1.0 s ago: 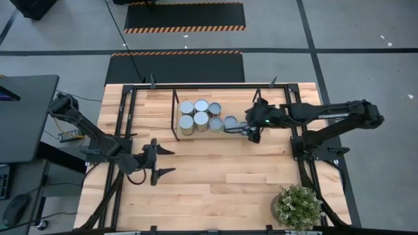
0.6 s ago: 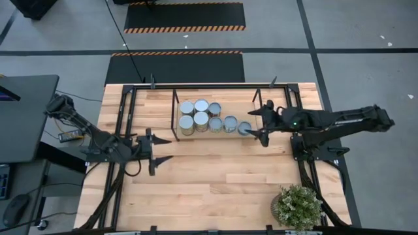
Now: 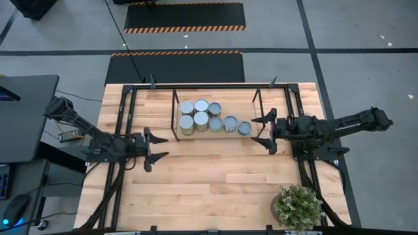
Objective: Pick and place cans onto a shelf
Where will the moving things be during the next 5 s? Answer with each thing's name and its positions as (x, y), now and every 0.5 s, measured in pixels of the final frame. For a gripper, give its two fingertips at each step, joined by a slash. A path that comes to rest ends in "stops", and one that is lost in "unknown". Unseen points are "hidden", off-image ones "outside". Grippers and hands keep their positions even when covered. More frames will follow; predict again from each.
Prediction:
robot's left gripper: (169, 141)/(169, 153) (161, 132)/(163, 143) (160, 135)/(161, 144) (158, 133)/(159, 141) stops
robot's right gripper: (250, 137)/(251, 120) (255, 140)/(255, 122) (259, 141)/(258, 124) (261, 142)/(260, 125) (259, 138)/(260, 122) stops

